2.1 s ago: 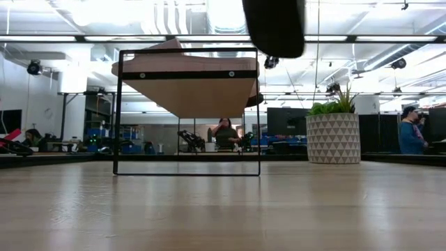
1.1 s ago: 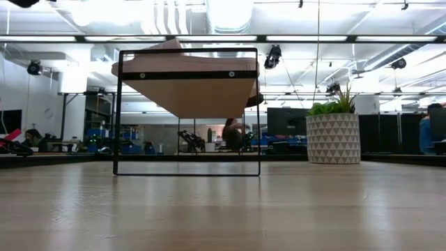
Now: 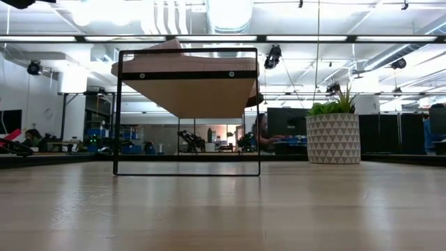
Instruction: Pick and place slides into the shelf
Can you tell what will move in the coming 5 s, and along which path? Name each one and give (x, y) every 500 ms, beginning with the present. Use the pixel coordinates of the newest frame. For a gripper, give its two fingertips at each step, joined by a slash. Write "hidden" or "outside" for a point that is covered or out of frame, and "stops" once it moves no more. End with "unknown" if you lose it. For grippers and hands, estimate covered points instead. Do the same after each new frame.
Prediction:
black slide sandal: hidden hidden hidden hidden hidden hidden (206, 25) (210, 38) (215, 54) (220, 70) (220, 82)
robot's right gripper: outside outside outside outside outside outside (223, 5)/(223, 4) (236, 50)/(236, 50) (233, 64)/(233, 64) (235, 67)/(235, 67) (234, 82)/(234, 82)

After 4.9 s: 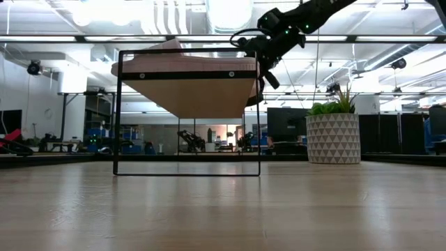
robot's right gripper: (234, 81)/(234, 81) (231, 79)/(231, 79) (231, 86)/(230, 86) (235, 91)/(232, 85) (238, 86)/(235, 80) (244, 73)/(243, 71) (244, 74)/(244, 74) (238, 60)/(238, 60) (248, 74)/(247, 74) (248, 80)/(245, 73) (252, 83)/(249, 75)

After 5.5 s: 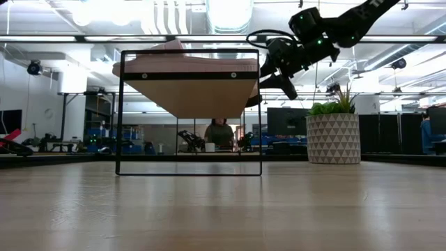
robot's right gripper: (254, 87)/(252, 80) (247, 92)/(245, 87) (246, 94)/(246, 92) (248, 95)/(247, 94) (249, 96)/(248, 94) (250, 100)/(247, 94) (256, 98)/(252, 89) (253, 70)/(251, 64) (239, 85)/(239, 85) (241, 84)/(241, 84) (228, 62)/(228, 62)

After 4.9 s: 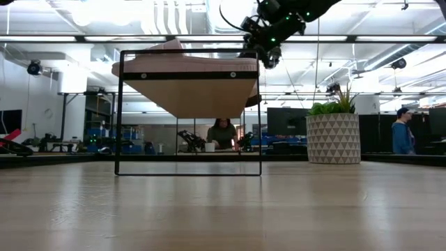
robot's left gripper: outside outside outside outside outside (133, 27)/(132, 25) (126, 33)/(126, 33) (113, 56)/(113, 56) (111, 63)/(111, 63) (112, 59)/(112, 59) (112, 57)/(112, 57)
robot's right gripper: (233, 67)/(232, 67) (219, 72)/(219, 72) (219, 89)/(219, 89) (219, 93)/(219, 93) (228, 58)/(228, 58) (249, 45)/(249, 45) (264, 48)/(264, 48) (267, 55)/(267, 55) (274, 47)/(274, 47) (317, 40)/(317, 40) (352, 37)/(352, 37)

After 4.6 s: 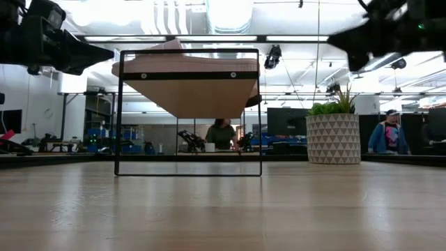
robot's right gripper: (325, 38)/(324, 38) (358, 39)/(358, 39) (361, 61)/(361, 61) stops

